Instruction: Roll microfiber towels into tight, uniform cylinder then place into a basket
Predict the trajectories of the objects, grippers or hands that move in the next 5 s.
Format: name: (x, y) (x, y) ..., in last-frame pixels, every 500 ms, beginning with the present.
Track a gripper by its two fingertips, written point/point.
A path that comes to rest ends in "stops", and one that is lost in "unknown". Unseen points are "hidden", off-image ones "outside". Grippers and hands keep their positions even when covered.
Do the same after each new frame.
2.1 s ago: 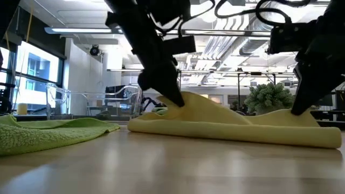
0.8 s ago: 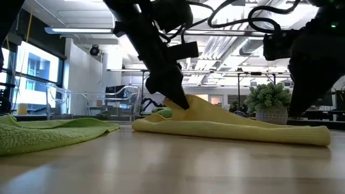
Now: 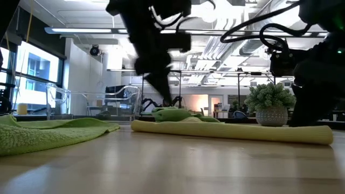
yellow microfiber towel: (231, 131) (231, 131) (231, 131) (232, 131) (230, 131) (227, 131) (224, 132) (221, 132) (219, 132) (214, 134) (224, 137)
left gripper: (169, 106)/(171, 103) (160, 112)/(163, 111) (151, 119)/(155, 118) (152, 126)/(157, 125) (150, 127)/(154, 126) (152, 127)/(156, 125) (155, 126)/(158, 124) (159, 124)/(162, 122) (163, 121)/(165, 119) (153, 127)/(157, 125) (163, 126)/(172, 121)
right gripper: (295, 129)/(290, 127) (293, 129)/(288, 127) (291, 129)/(287, 127) (290, 129)/(285, 127) (287, 130)/(283, 128) (287, 128)/(282, 126) (288, 126)/(282, 123) (281, 121)/(275, 117) (256, 114)/(249, 108) (263, 125)/(256, 122) (269, 109)/(259, 105)

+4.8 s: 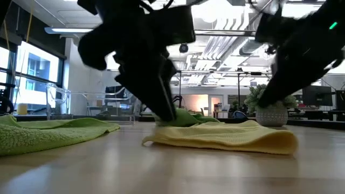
yellow microfiber towel: (224, 137) (224, 137) (226, 137) (231, 137) (233, 137) (234, 135) (240, 135) (250, 136) (251, 137) (246, 135) (242, 133)
left gripper: (169, 122)/(175, 120) (153, 132)/(169, 124) (145, 141)/(169, 128) (154, 144)/(175, 131) (164, 145)/(175, 134) (168, 139)/(173, 133) (173, 128)/(177, 123) (180, 130)/(185, 126) (185, 138)/(190, 135) (183, 138)/(188, 135) (180, 138)/(185, 135)
right gripper: (263, 107)/(258, 104) (279, 111)/(260, 107) (304, 106)/(272, 101) (327, 129)/(287, 114) (317, 154)/(282, 130) (295, 150)/(281, 128) (319, 153)/(316, 134) (338, 152)/(333, 135) (323, 145)/(318, 136) (310, 134)/(304, 127) (296, 124)/(290, 118)

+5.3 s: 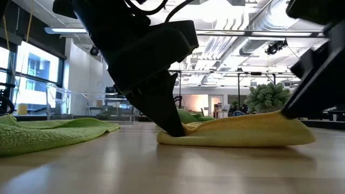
yellow microfiber towel: (239, 131) (237, 132) (234, 132) (231, 132) (235, 134) (236, 134) (236, 134) (236, 134) (236, 135) (233, 136) (222, 134)
left gripper: (178, 137)/(183, 135) (180, 128)/(186, 124) (182, 119)/(189, 112) (184, 109)/(191, 101) (182, 142)/(189, 129) (184, 142)/(188, 137) (185, 141)/(189, 137) (186, 141)/(189, 137) (185, 141)/(188, 137) (178, 142)/(183, 136) (159, 134)/(163, 130)
right gripper: (288, 117)/(282, 112) (285, 124)/(279, 120) (283, 131)/(275, 127) (280, 138)/(272, 135) (280, 138)/(272, 135) (319, 123)/(308, 121) (303, 116)/(289, 114) (291, 132)/(273, 122) (289, 148)/(274, 130) (285, 147)/(281, 133) (276, 145)/(275, 132)

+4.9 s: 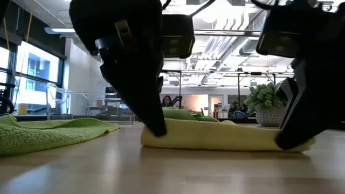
yellow microfiber towel: (225, 135) (211, 130) (204, 126) (195, 121) (187, 125) (190, 127) (198, 127) (213, 129) stops
left gripper: (160, 136)/(164, 132) (154, 122)/(159, 118) (151, 101)/(158, 95) (155, 99)/(161, 91) (164, 109)/(168, 99) (166, 127)/(169, 119) (168, 134)/(172, 130) (179, 137)/(183, 133) stops
right gripper: (281, 147)/(280, 132) (258, 139)/(257, 130) (247, 130)/(246, 123) (234, 121)/(236, 116) (225, 134)/(228, 128) (229, 131)/(231, 125) (251, 110)/(248, 100) (271, 54)/(267, 51) (267, 122)/(252, 113) (262, 135)/(250, 113) (278, 101)/(258, 98)

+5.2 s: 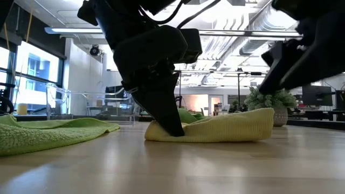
yellow microfiber towel: (211, 127) (208, 131) (199, 131) (195, 131) (194, 131) (191, 132) (185, 133) (182, 133) (183, 133) (194, 132) (201, 132)
left gripper: (179, 137)/(182, 133) (178, 137)/(182, 133) (159, 130)/(163, 126) (147, 130)/(153, 123) (151, 137)/(158, 126) (150, 140)/(157, 127) (147, 140)/(152, 129) (139, 135)/(150, 125) (136, 129)/(150, 121) (147, 129)/(155, 121) (154, 134)/(158, 126)
right gripper: (284, 88)/(262, 92) (262, 136)/(248, 125) (246, 140)/(244, 126) (242, 139)/(244, 126) (240, 139)/(240, 128) (239, 139)/(239, 129) (239, 139)/(239, 130) (243, 140)/(244, 128) (249, 140)/(248, 126) (252, 140)/(250, 125) (260, 137)/(252, 118)

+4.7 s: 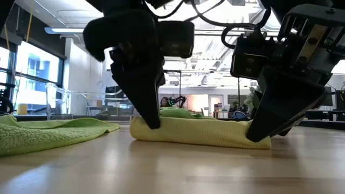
yellow microfiber towel: (200, 132) (202, 133) (189, 128) (190, 128) (183, 134) (186, 136) (186, 130) (208, 131) (231, 131) (223, 130) (221, 130)
left gripper: (155, 129)/(158, 122) (154, 137)/(157, 129) (126, 142)/(133, 132) (127, 142)/(134, 132) (128, 142)/(134, 133) (136, 143)/(141, 133) (140, 118)/(149, 110) (118, 94)/(129, 94) (138, 46)/(174, 40) (118, 98)/(142, 100) (150, 111)/(165, 105)
right gripper: (252, 141)/(251, 126) (265, 134)/(252, 113) (270, 82)/(252, 66) (284, 93)/(249, 83) (254, 134)/(231, 117) (261, 153)/(240, 129) (252, 148)/(250, 130) (273, 149)/(271, 130) (302, 148)/(293, 135) (287, 143)/(280, 132) (276, 138)/(270, 129)

